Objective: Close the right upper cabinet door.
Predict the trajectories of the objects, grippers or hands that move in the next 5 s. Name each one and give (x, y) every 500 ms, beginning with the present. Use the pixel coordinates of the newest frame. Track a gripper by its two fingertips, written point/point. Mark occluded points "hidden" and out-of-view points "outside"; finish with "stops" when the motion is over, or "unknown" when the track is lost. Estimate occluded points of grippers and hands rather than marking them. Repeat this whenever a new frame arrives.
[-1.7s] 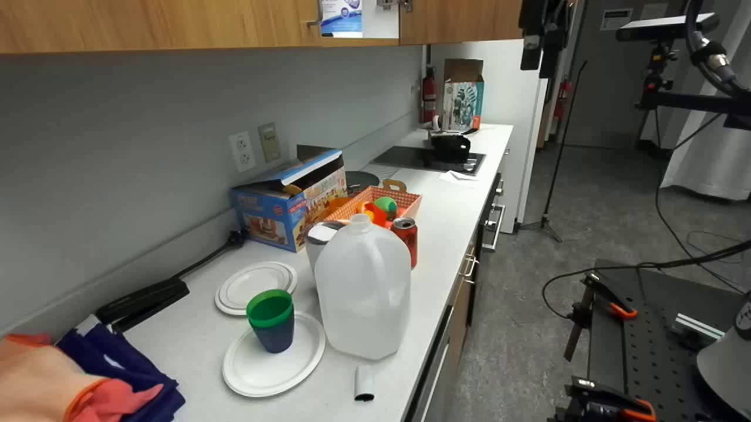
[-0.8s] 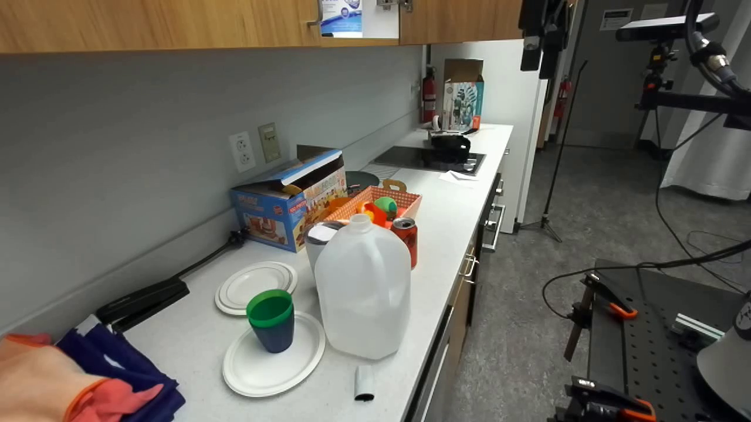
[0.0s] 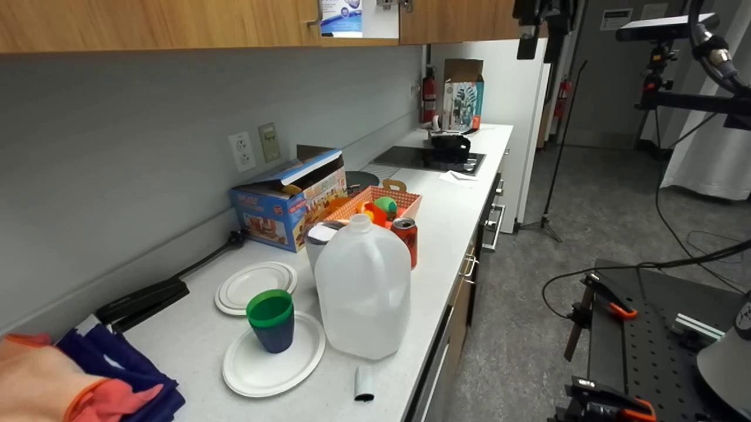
black two-finger robot gripper: (526, 59)/(552, 62) (533, 10)/(564, 4) outside outside outside outside outside outside outside outside outside

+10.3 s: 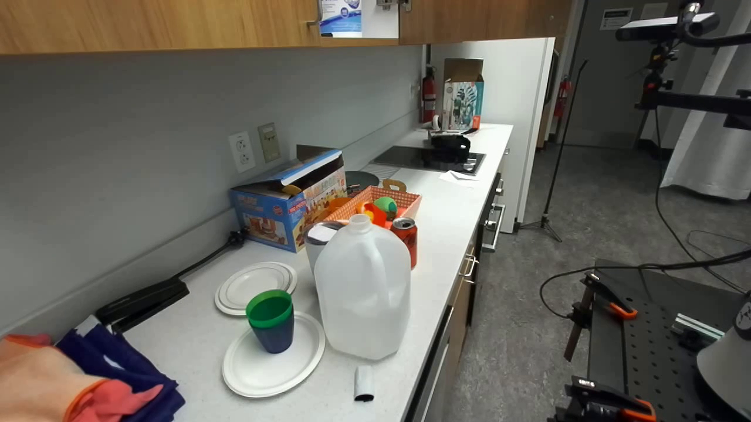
wooden cabinet door with metal handle: (483, 20) (481, 20) (478, 20) (474, 20) (467, 20) (461, 20) stops

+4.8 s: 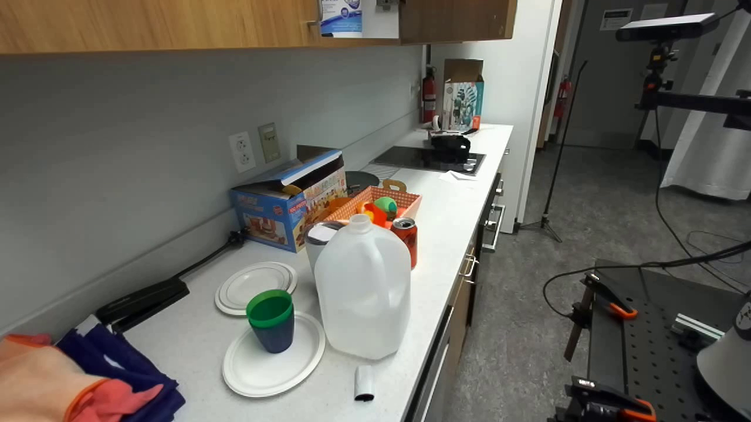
wooden cabinet door with metal handle: (456, 20) (456, 20) (456, 20) (456, 20) (454, 20) (449, 20) (442, 21) (433, 21) (429, 21) stops

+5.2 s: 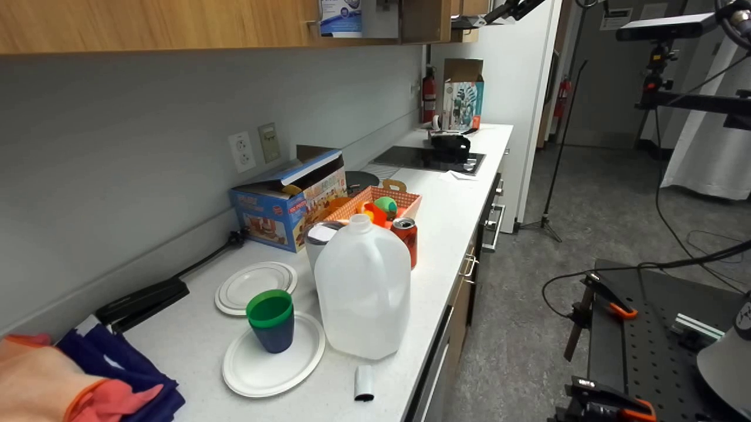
wooden cabinet door with metal handle: (426, 21) (426, 21) (426, 21) (419, 21) (411, 21) (398, 21) (385, 22) (366, 22) stops
black two-finger robot gripper: (465, 0)/(482, 21) (467, 1)/(486, 28) (453, 16)/(473, 55) (437, 26)/(459, 65) (421, 27)/(444, 66) (405, 17)/(425, 60) (398, 14)/(420, 59) (392, 6)/(415, 50) (406, 1)/(425, 10) outside outside

